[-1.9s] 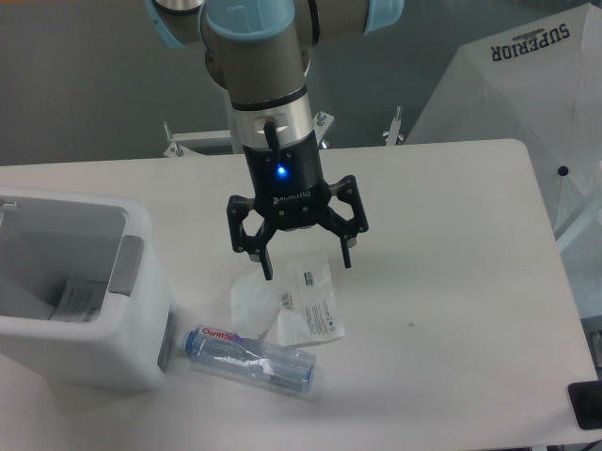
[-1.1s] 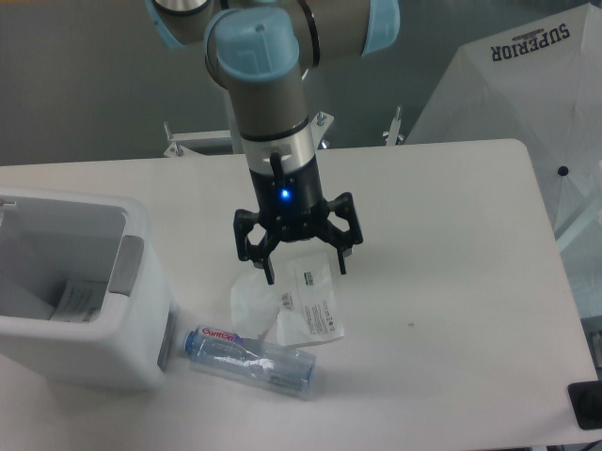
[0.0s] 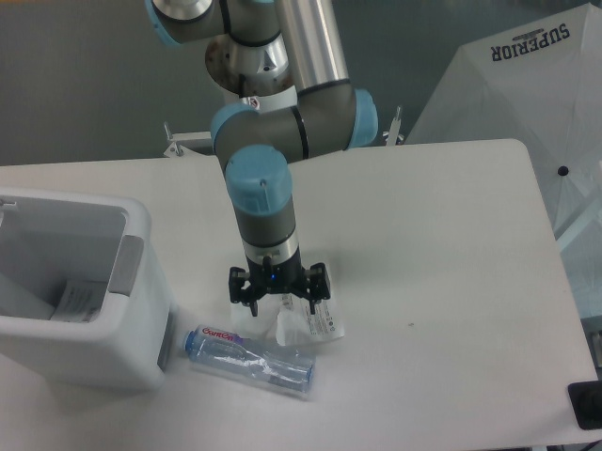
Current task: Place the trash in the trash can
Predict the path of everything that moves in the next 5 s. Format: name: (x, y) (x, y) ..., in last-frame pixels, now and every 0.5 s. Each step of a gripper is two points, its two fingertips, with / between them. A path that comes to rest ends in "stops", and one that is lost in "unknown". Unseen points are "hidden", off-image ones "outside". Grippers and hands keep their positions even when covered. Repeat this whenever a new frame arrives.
white plastic wrapper: (289, 303) (289, 303) (289, 303) (289, 303) (289, 303) (289, 303) (291, 301) (291, 276) (258, 240) (130, 212) (50, 230)
gripper: (310, 310)/(257, 312) (310, 319)/(259, 321) (308, 327)/(257, 328) (298, 333)/(263, 333) (278, 332)/(274, 332) (278, 330)/(278, 330) (288, 308)/(288, 308) (318, 271)/(318, 271) (261, 221)/(261, 221) (129, 181)/(129, 181) (6, 192)/(6, 192)

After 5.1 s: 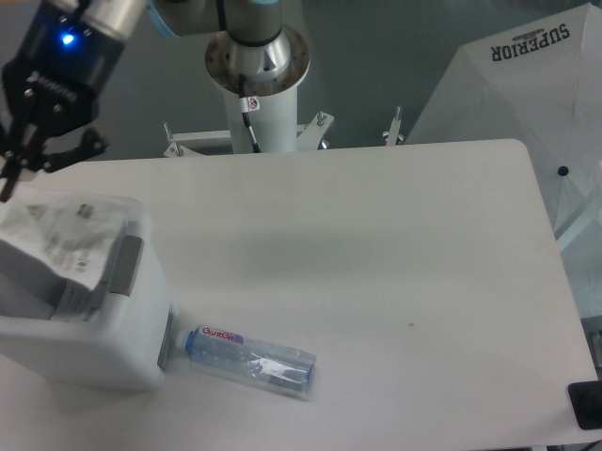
white plastic wrapper: (42, 233) (41, 240) (40, 246) (42, 259) (49, 279) (63, 298) (75, 303) stops
gripper: outside outside outside (19, 248)/(19, 248) (38, 266)/(35, 265) (93, 252)/(15, 224) (285, 235)/(216, 233) (363, 288)/(317, 311) (368, 331)/(332, 364) (347, 353)/(310, 386) (347, 353)/(313, 391)

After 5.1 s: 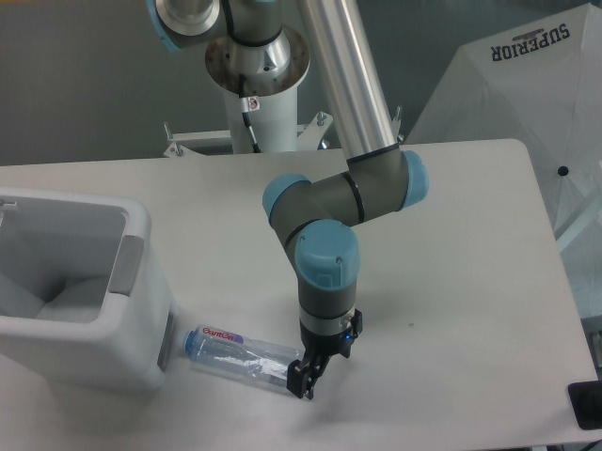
clear plastic bottle: (251, 360) (251, 360) (251, 360) (251, 360) (250, 354) (256, 349) (286, 345) (315, 326) (264, 288) (109, 270) (31, 279)
gripper: (344, 356)/(311, 394) (331, 360)/(296, 398) (328, 355)/(297, 395) (316, 357)/(284, 396) (308, 364)/(283, 394) (309, 369)/(287, 395) (325, 369)/(302, 396) (406, 341)/(373, 371) (342, 289)/(284, 311) (140, 282)/(63, 290) (61, 302)/outside

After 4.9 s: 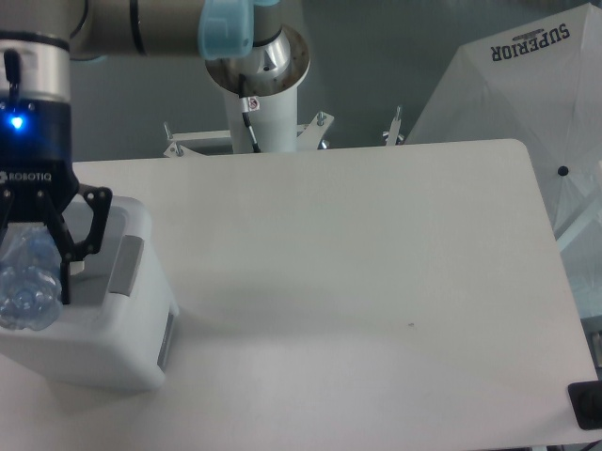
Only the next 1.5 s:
clear plastic bottle: (30, 278) (35, 284) (43, 280) (72, 268)
gripper: (65, 301)/outside (73, 311)/(11, 315) (61, 303)/outside (68, 273)/outside

